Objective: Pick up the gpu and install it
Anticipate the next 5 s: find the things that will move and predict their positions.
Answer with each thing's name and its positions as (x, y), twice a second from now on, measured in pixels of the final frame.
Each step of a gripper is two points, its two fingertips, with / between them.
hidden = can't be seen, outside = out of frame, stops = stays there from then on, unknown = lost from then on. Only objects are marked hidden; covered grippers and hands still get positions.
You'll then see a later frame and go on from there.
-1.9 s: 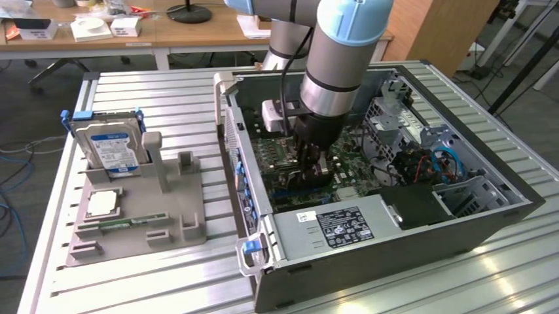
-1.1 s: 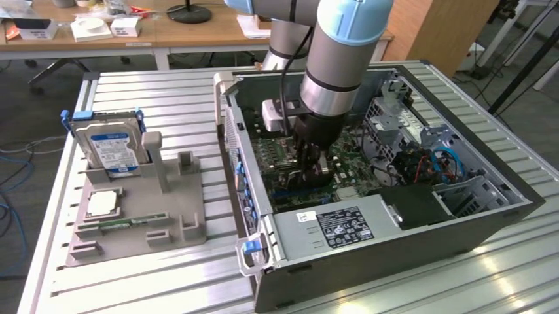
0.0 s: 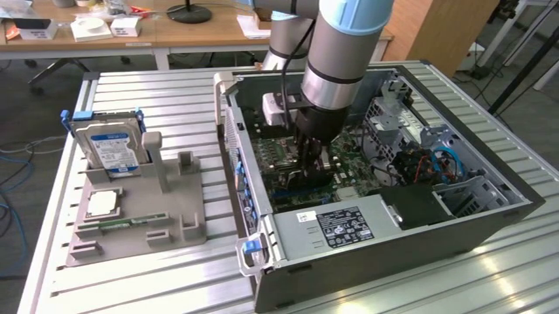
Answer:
black robot gripper: (307, 177)/(303, 166) (307, 174)/(304, 163) (308, 171)/(304, 159) (309, 167)/(305, 156) (311, 163)/(306, 152) (311, 158)/(307, 146) (312, 153)/(308, 141) (314, 148)/(308, 137) stops

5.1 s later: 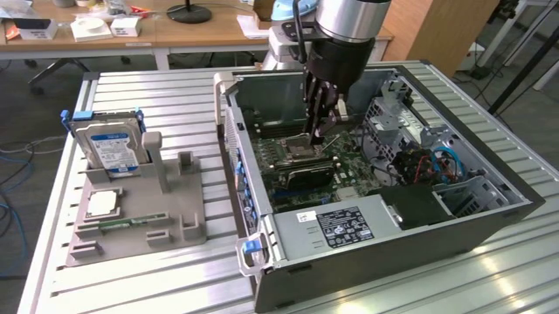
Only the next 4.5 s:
black robot gripper: (314, 145)/(309, 133) (313, 142)/(310, 136) (312, 140)/(311, 139) (312, 140)/(311, 139) (311, 144)/(310, 142) (310, 147)/(309, 146) (309, 151)/(308, 149) (308, 154)/(308, 153) stops

